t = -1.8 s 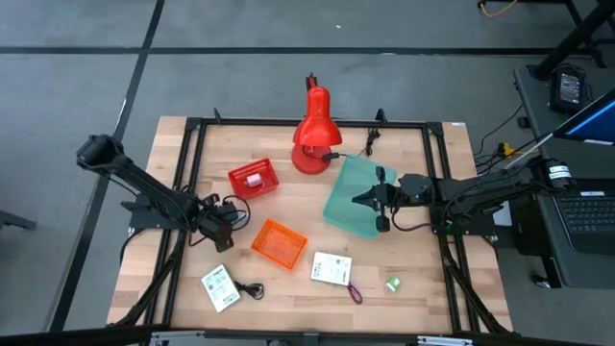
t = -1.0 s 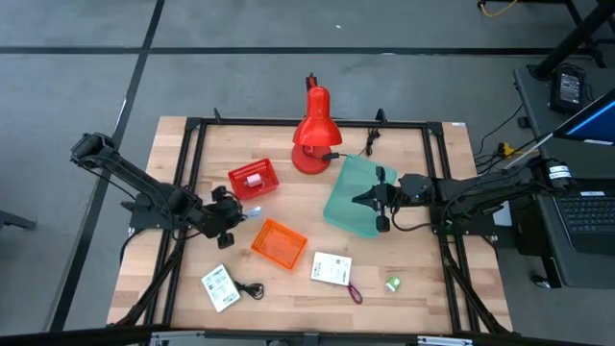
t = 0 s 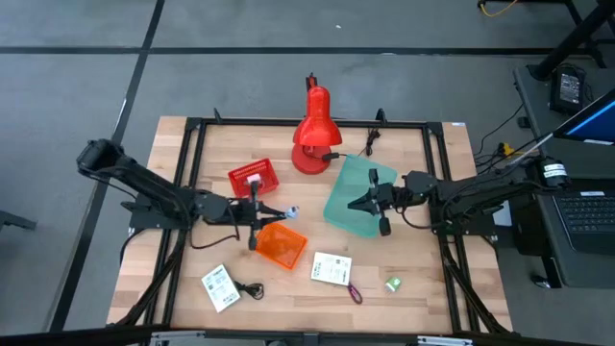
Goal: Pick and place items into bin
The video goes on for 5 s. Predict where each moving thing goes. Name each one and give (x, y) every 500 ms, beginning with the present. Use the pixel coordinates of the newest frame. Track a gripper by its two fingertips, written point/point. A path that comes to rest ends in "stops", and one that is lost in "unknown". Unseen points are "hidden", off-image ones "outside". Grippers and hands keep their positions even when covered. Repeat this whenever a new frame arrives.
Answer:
small blue and white item: (290, 212) (306, 207) (324, 209) (324, 203) (325, 199) (324, 201) (330, 197) (339, 191) (347, 186) (354, 182) (356, 181)
robot's left gripper: (287, 215)/(287, 216) (303, 209)/(303, 211) (321, 210)/(321, 211) (321, 205)/(321, 206) (321, 200)/(322, 202) (320, 198)/(321, 206) (308, 206)/(308, 210) (287, 205)/(287, 205) stops
robot's right gripper: (347, 205)/(347, 205) (338, 211)/(337, 200) (319, 210)/(317, 196) (319, 209)/(317, 196) (318, 204)/(318, 202) (318, 204)/(318, 204) (324, 202)/(324, 202) (340, 186)/(340, 186) (348, 179)/(348, 179) (351, 183)/(351, 182) (350, 187)/(351, 187)

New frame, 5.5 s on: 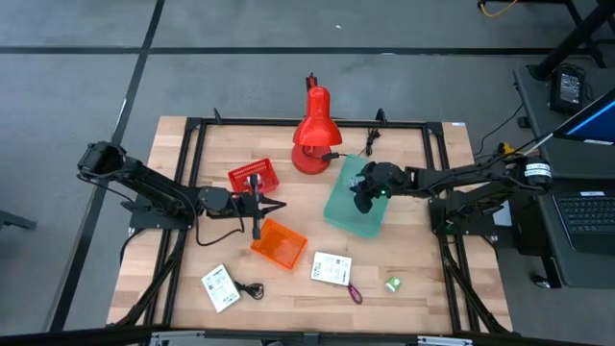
robot's left gripper: (287, 204)/(287, 204) (287, 204)/(287, 205) (287, 204)/(287, 205) (287, 207)/(287, 207) (286, 218)/(285, 221) (286, 214)/(284, 228) (286, 213)/(283, 228) (265, 233)/(260, 246) (237, 247)/(230, 259) (232, 245)/(226, 257) (227, 247)/(222, 259)
robot's right gripper: (351, 188)/(352, 187) (351, 188)/(353, 185) (350, 185)/(351, 183) (347, 191)/(347, 191) (341, 203)/(341, 203) (341, 204)/(341, 204) (340, 205)/(340, 205) (328, 218)/(328, 218) (326, 220)/(326, 220) (324, 224)/(324, 223) (324, 225)/(324, 225)

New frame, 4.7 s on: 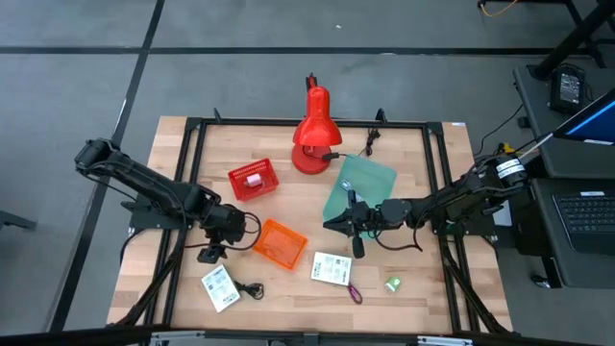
robot's left gripper: (231, 245)/(226, 258) (225, 253)/(219, 265) (224, 254)/(219, 266) (223, 257)/(218, 269) (225, 258)/(219, 270) (225, 262)/(219, 273) (223, 265)/(217, 275) (220, 271)/(214, 279) (219, 273)/(216, 277) (222, 266)/(217, 273) (222, 266)/(218, 273)

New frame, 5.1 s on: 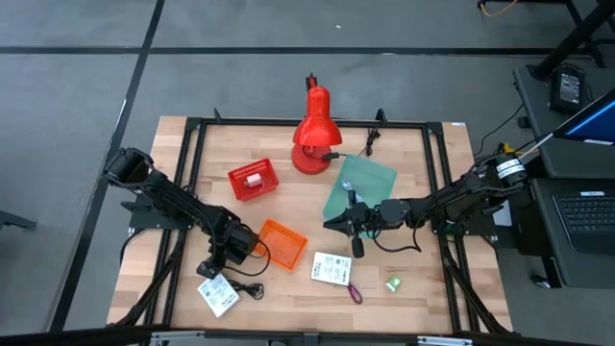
white and green box: (218, 294) (218, 294) (218, 293) (218, 290) (220, 283) (221, 278) stops
robot's left gripper: (222, 266)/(218, 273) (222, 267)/(218, 272) (223, 267)/(219, 272) (229, 266)/(225, 271) (236, 258)/(233, 263) (237, 258)/(234, 264) (239, 257)/(234, 264) (241, 254)/(236, 262) (246, 246)/(241, 255) (249, 239)/(245, 248) (240, 236)/(238, 245)

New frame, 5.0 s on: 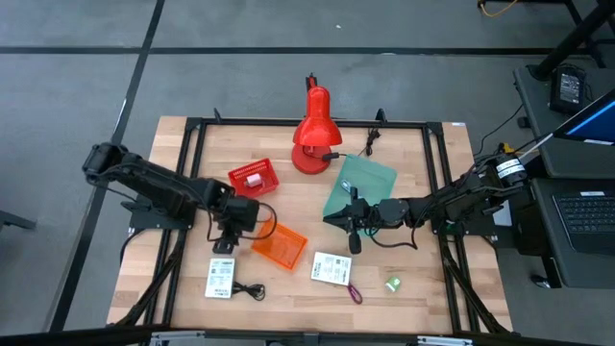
robot's left gripper: (240, 236)/(238, 245) (242, 232)/(239, 242) (234, 236)/(229, 247) (235, 239)/(231, 250) (233, 245)/(228, 256) (233, 251)/(226, 261) (232, 257)/(225, 265) (234, 258)/(227, 266) (233, 260)/(225, 268) stops

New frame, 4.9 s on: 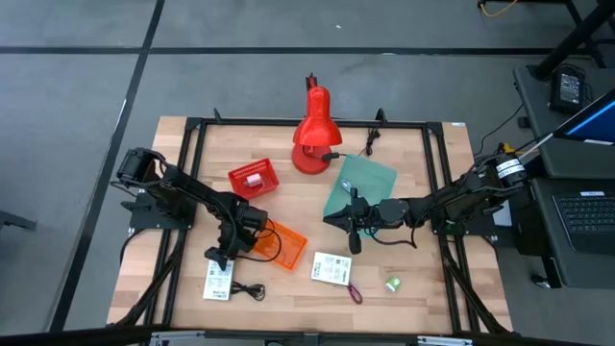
white and green box: (218, 280) (218, 280) (217, 281) (215, 283) (216, 281) (233, 261) (256, 231) (267, 223) (275, 222) (280, 231) (284, 232)
robot's left gripper: (231, 264)/(223, 271) (230, 264)/(223, 270) (229, 267)/(224, 271) (226, 270)/(225, 271) (223, 267)/(222, 268) (234, 251)/(233, 252) (245, 220)/(245, 221) (251, 211)/(251, 212) (263, 213)/(263, 214) (270, 223)/(269, 224) (276, 222)/(275, 223)

